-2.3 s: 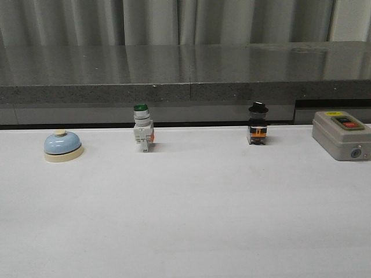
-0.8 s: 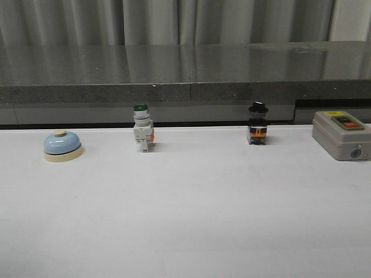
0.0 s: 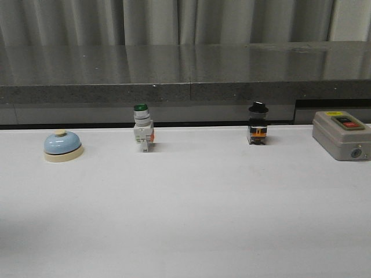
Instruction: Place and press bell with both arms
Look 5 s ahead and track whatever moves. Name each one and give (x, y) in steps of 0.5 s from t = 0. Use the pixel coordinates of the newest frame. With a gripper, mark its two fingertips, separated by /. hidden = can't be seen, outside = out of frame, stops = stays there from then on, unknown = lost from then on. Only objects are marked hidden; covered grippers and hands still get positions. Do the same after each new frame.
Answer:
blue bell with cream base: (63, 147) (63, 147) (63, 147) (63, 147) (62, 147) (57, 121) (126, 129) (198, 149) (207, 176) (210, 186) (210, 186)
robot's left gripper: outside outside/(42, 49) (39, 111)/(78, 109) (45, 145)/(82, 144) (51, 148)/(77, 147) (48, 136)/(73, 135) (97, 71)/(123, 71) (193, 158)/(221, 167) (200, 183)/(227, 195) (189, 185)/(233, 204) (163, 76)/(210, 77)

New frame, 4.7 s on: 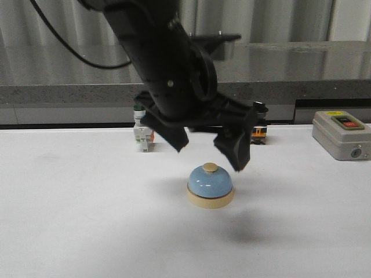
robot's left gripper: (193, 147)/(239, 160) (103, 56)/(150, 54) outside outside stops

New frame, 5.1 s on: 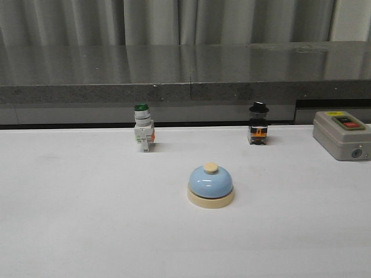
robot's right gripper: outside outside outside (367, 64)/(367, 64) (233, 126)/(233, 126) (210, 156)/(210, 156) (210, 168)/(210, 168) (255, 60)/(255, 60) outside outside outside

